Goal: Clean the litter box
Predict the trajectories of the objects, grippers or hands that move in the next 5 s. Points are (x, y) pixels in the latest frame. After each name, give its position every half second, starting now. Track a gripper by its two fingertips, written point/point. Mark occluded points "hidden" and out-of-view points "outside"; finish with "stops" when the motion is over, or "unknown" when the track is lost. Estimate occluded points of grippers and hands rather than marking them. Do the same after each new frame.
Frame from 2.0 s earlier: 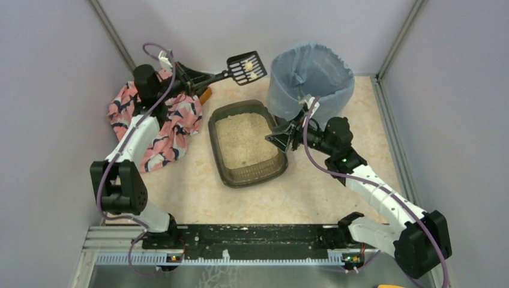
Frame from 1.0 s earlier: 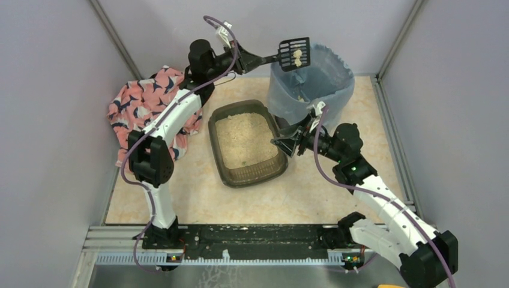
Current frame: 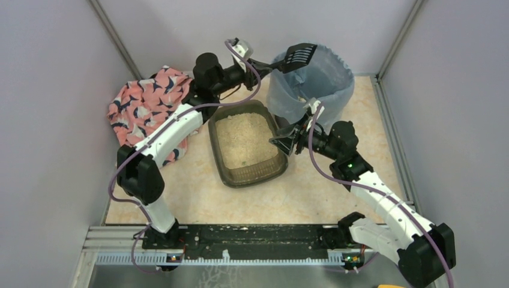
black slotted litter scoop: (293, 59) (235, 54) (226, 102) (230, 131) (227, 133) (230, 142) (243, 146) (244, 142) (228, 130) (233, 130) (248, 136)
robot's left gripper: (269, 66)/(270, 67) (208, 51)/(209, 51) (210, 123)/(212, 123) (215, 137)/(217, 137) (217, 125)/(219, 125) (220, 136)/(222, 136) (234, 139)/(236, 139) (236, 138)/(237, 138) (216, 124)/(218, 123) (221, 124)/(222, 124) (236, 130)/(237, 129)

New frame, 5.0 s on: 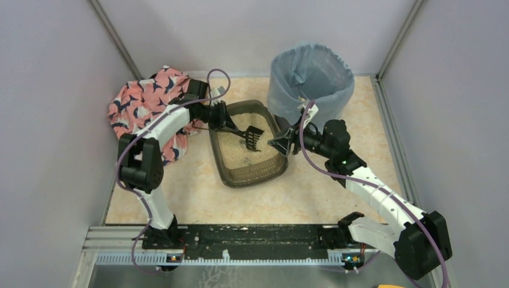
black slotted litter scoop: (249, 136) (254, 144) (253, 147) (245, 143) (237, 138) (234, 138) (235, 143) (235, 144) (233, 138) (233, 133) (236, 139)
robot's left gripper: (237, 131)/(238, 131) (241, 143)/(242, 142) (240, 148)/(241, 147) (236, 145)/(237, 144) (224, 144)/(224, 142) (216, 145)/(216, 144) (218, 152)/(218, 151) (214, 148)/(214, 147) (215, 147)/(214, 146) (209, 143)/(209, 142) (213, 149)/(213, 148)

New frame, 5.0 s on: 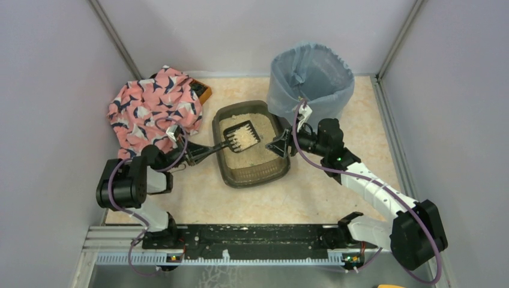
black slotted litter scoop: (236, 139) (236, 142) (238, 145) (241, 148) (241, 149) (238, 141) (229, 128) (228, 133) (233, 137) (246, 150) (254, 158)
robot's left gripper: (213, 149)/(213, 148) (212, 152)/(212, 151) (217, 155)/(217, 154) (219, 156)/(218, 156) (226, 161)/(226, 160) (220, 151)/(220, 150) (210, 134)/(211, 133) (211, 133)/(212, 132) (214, 134)/(215, 134) (229, 146)/(230, 146) (239, 156)/(240, 156)

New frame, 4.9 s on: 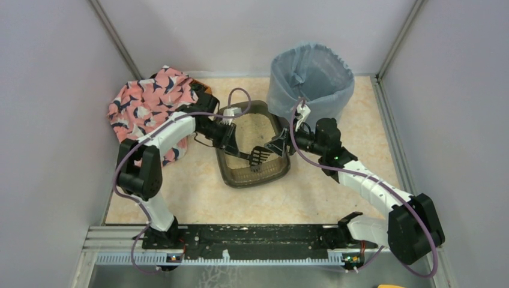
black slotted litter scoop: (254, 158) (260, 161) (251, 156) (249, 149) (246, 137) (236, 139) (235, 135) (236, 138) (236, 140) (236, 142) (238, 146)
robot's left gripper: (239, 156)/(240, 156) (243, 166)/(244, 166) (235, 161)/(236, 160) (228, 152)/(228, 151) (225, 145)/(226, 145) (217, 151)/(218, 151) (219, 150)/(219, 149) (218, 154)/(218, 153) (217, 155)/(217, 154) (218, 157)/(218, 156) (223, 162)/(223, 161)

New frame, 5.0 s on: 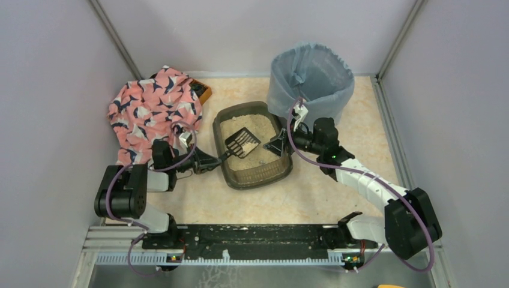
black slotted litter scoop: (238, 146) (242, 147) (242, 149) (240, 140) (236, 114) (240, 80) (270, 55) (301, 66) (292, 65) (270, 36) (255, 95)
robot's left gripper: (222, 162)/(222, 161) (224, 162)/(224, 161) (223, 164)/(224, 163) (224, 162)/(224, 161) (219, 131)/(220, 130) (223, 101)/(223, 100) (251, 75)/(252, 74) (278, 84)/(279, 84) (269, 85)/(271, 86) (257, 62)/(259, 63) (236, 117)/(237, 118)
robot's right gripper: (264, 145)/(270, 139) (264, 145)/(270, 139) (263, 145)/(270, 140) (263, 145)/(269, 140) (265, 144)/(270, 137) (267, 144)/(273, 137) (269, 144)/(275, 137) (271, 146)/(277, 139) (270, 147)/(276, 141) (270, 147)/(276, 140) (266, 139)/(275, 130)

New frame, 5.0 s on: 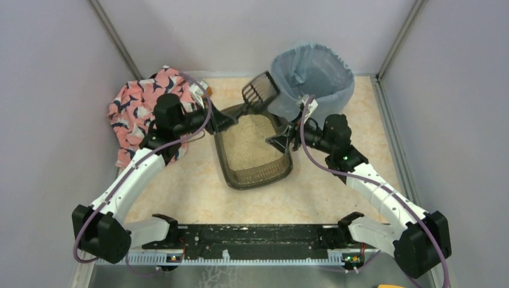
black slotted litter scoop: (255, 95) (255, 140) (256, 140) (254, 138) (251, 137) (248, 140) (247, 141) (247, 141) (232, 114) (231, 115) hidden
robot's left gripper: (237, 119)/(237, 120) (230, 159)/(231, 159) (232, 159)/(232, 159) (226, 145)/(226, 146) (224, 137)/(224, 138) (220, 143)/(224, 148) (221, 144)/(223, 148) (222, 144)/(222, 144) (210, 116)/(212, 116) (221, 113)/(223, 114) (234, 120)/(236, 121)
robot's right gripper: (266, 138)/(275, 129) (268, 122)/(279, 111) (269, 122)/(269, 122) (272, 123)/(272, 123) (272, 128)/(272, 128) (269, 130)/(269, 130) (267, 130)/(267, 130) (267, 132)/(268, 129) (264, 135)/(276, 122) (264, 135)/(276, 122) (264, 140)/(274, 127)

